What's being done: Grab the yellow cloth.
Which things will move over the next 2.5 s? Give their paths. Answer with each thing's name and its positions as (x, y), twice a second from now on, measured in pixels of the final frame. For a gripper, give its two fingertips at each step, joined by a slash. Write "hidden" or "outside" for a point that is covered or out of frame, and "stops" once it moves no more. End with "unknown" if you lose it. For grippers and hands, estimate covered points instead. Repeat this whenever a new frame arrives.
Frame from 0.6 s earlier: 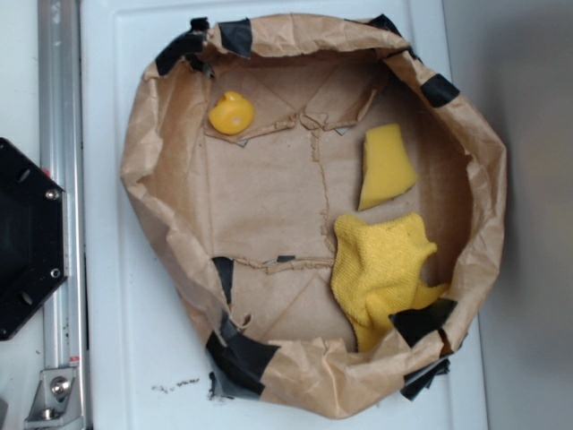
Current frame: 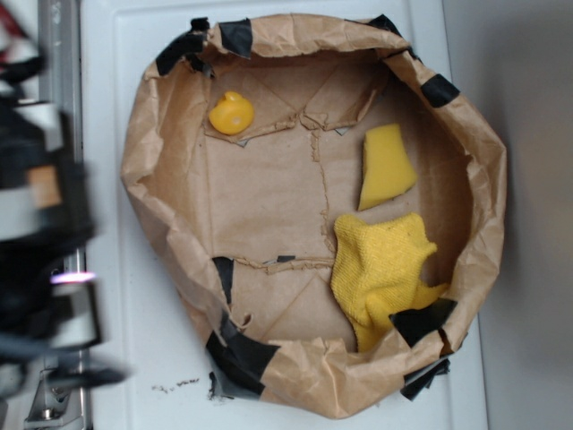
yellow cloth: (382, 273) (382, 273) (382, 273) (396, 279) (397, 282) (389, 271)
black robot gripper: (79, 175)/(82, 240) (208, 172)/(211, 242) (337, 170)/(340, 244) (371, 228)/(370, 268) (372, 245)/(370, 268) (352, 227)/(350, 245)

